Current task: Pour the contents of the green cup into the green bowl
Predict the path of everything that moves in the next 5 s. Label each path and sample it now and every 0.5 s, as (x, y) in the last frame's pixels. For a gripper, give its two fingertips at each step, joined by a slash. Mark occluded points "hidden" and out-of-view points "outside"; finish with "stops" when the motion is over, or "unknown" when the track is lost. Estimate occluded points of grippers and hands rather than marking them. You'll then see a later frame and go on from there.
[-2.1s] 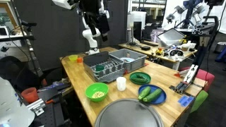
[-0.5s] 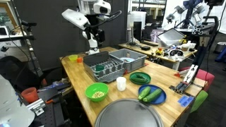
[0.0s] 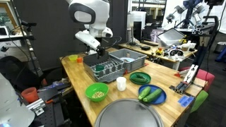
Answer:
gripper: (99, 59)/(89, 53) (100, 59)/(90, 52) (95, 59)/(86, 53) (92, 62)/(85, 54) (94, 63)/(86, 56) (99, 66)/(90, 61) (102, 67)/(93, 63) (102, 68)/(93, 64) (102, 68)/(93, 65) (104, 68)/(95, 65) (102, 67)/(93, 65)

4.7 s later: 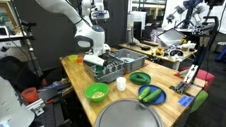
dark green cup: (100, 71) (100, 71) (100, 71) (100, 71) (99, 71) (99, 71) (99, 71) (100, 69) (100, 66) (101, 62) (97, 60)
gripper: (103, 68)/(94, 65) (102, 67)/(92, 65) (103, 68)/(94, 66) (104, 68)/(95, 66) (105, 69)/(97, 66) (106, 70)/(98, 67) (105, 70)/(99, 68) (105, 70)/(99, 67) (105, 66)/(98, 65) (107, 62)/(99, 62) (103, 57)/(95, 56)

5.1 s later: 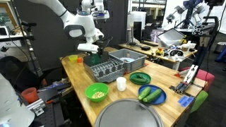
dark green cup: (95, 59) (91, 65) (89, 72) (86, 79) (87, 83) (89, 84) (90, 83) (89, 81) (88, 81) (87, 80) (86, 79)
gripper: (101, 57)/(93, 57) (98, 64)/(90, 63) (94, 73)/(87, 70) (92, 83)/(86, 78) (96, 84)/(91, 78) (98, 86)/(93, 80) (97, 88)/(92, 81) (95, 86)/(90, 79) (93, 87)/(89, 79) (91, 86)/(88, 78) (90, 86)/(87, 78)

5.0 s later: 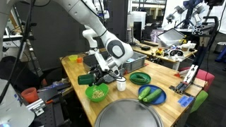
dark green cup: (86, 79) (85, 78) (84, 77) (83, 77) (83, 76) (83, 75) (83, 75) (84, 74) (87, 75) (88, 76) (87, 73)
gripper: (90, 86)/(87, 78) (89, 85)/(86, 77) (87, 84)/(84, 76) (86, 84)/(84, 76) (85, 83)/(83, 75) (84, 83)/(82, 74) (85, 82)/(84, 74) (86, 81)/(85, 73) (90, 82)/(88, 74) (92, 83)/(90, 75) (91, 79)/(88, 72)

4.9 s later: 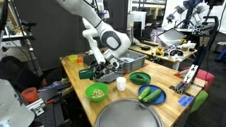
dark green cup: (87, 74) (88, 72) (87, 74) (86, 76) (85, 78) (84, 78) (84, 76) (84, 77) (85, 80) (86, 83) (87, 83)
gripper: (91, 80)/(88, 72) (94, 76)/(90, 70) (93, 76)/(89, 71) (91, 75)/(88, 70) (90, 77)/(87, 73) (88, 80)/(86, 75) (87, 76)/(86, 71) (87, 76)/(86, 71) (87, 81)/(87, 75) (89, 85)/(90, 80) (91, 87)/(92, 82)

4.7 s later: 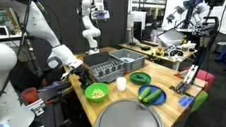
dark green cup: (87, 85) (87, 82) (87, 80) (88, 80) (88, 84) (88, 84) (89, 83) (89, 83) (89, 83) (89, 83) (90, 86)
gripper: (90, 85)/(91, 80) (91, 87)/(92, 82) (93, 81)/(94, 76) (94, 80)/(94, 76) (94, 85)/(94, 81) (94, 86)/(95, 82) (95, 84)/(95, 80) (95, 83)/(95, 79) (95, 83)/(95, 79) (95, 83)/(95, 79) (96, 86)/(96, 82)

